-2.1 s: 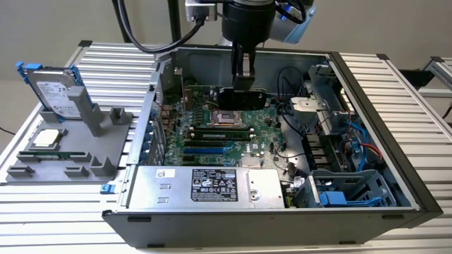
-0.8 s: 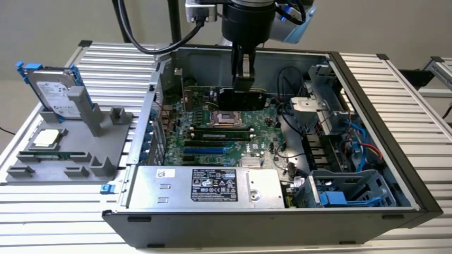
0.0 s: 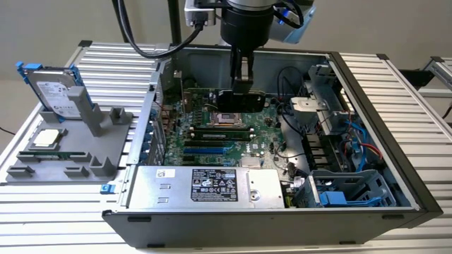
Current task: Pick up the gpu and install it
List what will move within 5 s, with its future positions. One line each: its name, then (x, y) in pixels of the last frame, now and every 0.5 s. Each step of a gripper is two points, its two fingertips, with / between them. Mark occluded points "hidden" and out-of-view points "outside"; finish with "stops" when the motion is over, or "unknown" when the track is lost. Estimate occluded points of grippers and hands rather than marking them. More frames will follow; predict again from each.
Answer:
graphics card with black cooler: (224, 100) (224, 101) (223, 101) (223, 102) (223, 103) (221, 105) (220, 106) (220, 109) (219, 111) (219, 114) (219, 115)
gripper: (235, 98)/(235, 98) (235, 99)/(235, 99) (235, 99)/(235, 99) (235, 99)/(235, 99) (234, 100)/(234, 100) (233, 103)/(233, 103) (232, 104)/(232, 104) (231, 107)/(231, 107) (230, 110)/(230, 110) stops

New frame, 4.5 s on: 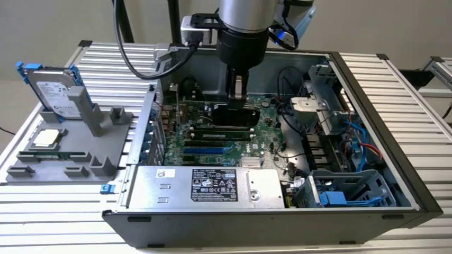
graphics card with black cooler: (219, 114) (219, 115) (218, 117) (218, 118) (218, 119) (218, 120) stops
gripper: (230, 112)/(230, 112) (230, 113)/(230, 113) (230, 115)/(230, 115) (230, 116)/(230, 116) (230, 117)/(230, 117) (230, 118)/(230, 118) stops

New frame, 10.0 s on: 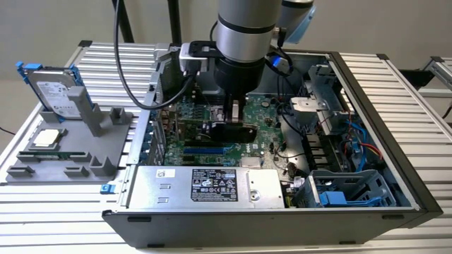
graphics card with black cooler: (216, 131) (215, 132) (215, 132) (214, 132) (213, 133) (211, 133) (208, 134) (205, 134) (203, 134) stops
gripper: (228, 129)/(228, 129) (227, 130)/(227, 130) (226, 130)/(226, 130) (226, 131)/(226, 131) (225, 131)/(225, 131) (223, 132)/(223, 132) (221, 132)/(221, 132) (218, 132)/(218, 132) (216, 133)/(216, 133) stops

